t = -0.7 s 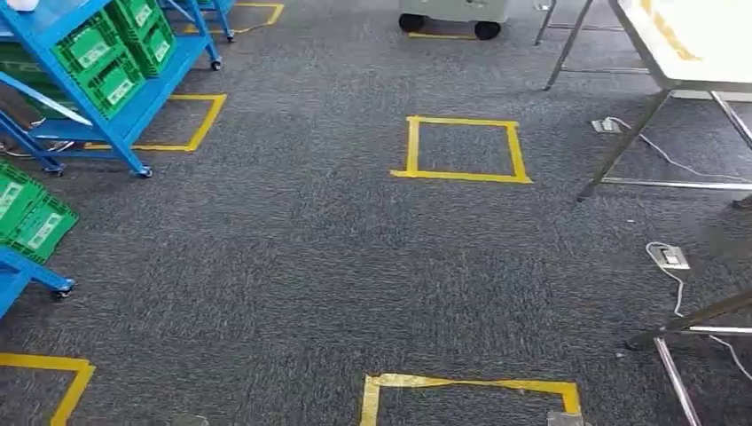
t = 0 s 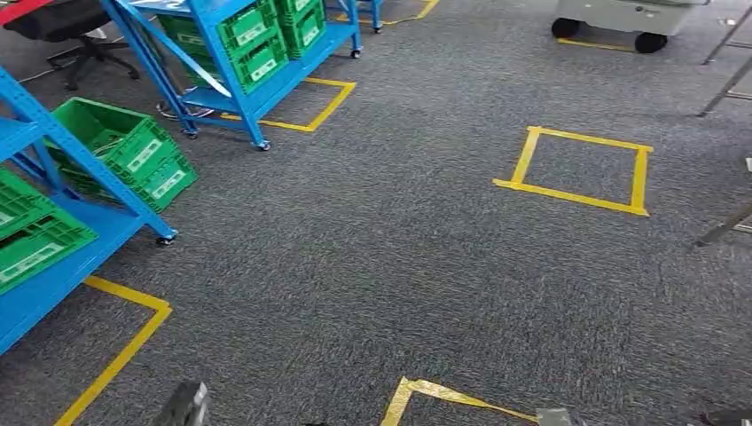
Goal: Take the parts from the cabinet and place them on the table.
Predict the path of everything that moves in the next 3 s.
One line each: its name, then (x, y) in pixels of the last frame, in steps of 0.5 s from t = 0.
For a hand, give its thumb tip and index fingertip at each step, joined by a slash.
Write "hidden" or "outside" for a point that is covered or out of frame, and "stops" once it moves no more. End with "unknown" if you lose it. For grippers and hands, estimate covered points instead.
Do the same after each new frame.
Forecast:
left hand: (193, 398)/(203, 386) (155, 326)/(163, 313) (152, 322)/(161, 311) (148, 349)/(166, 334) (147, 368)/(172, 351) (153, 358)/(177, 345) (153, 366)/(174, 357)
right hand: outside (562, 420)/(572, 414) (568, 417)/(580, 413) (598, 413)/(610, 405) (617, 402)/(626, 390) (611, 402)/(626, 392) (602, 398)/(616, 387)

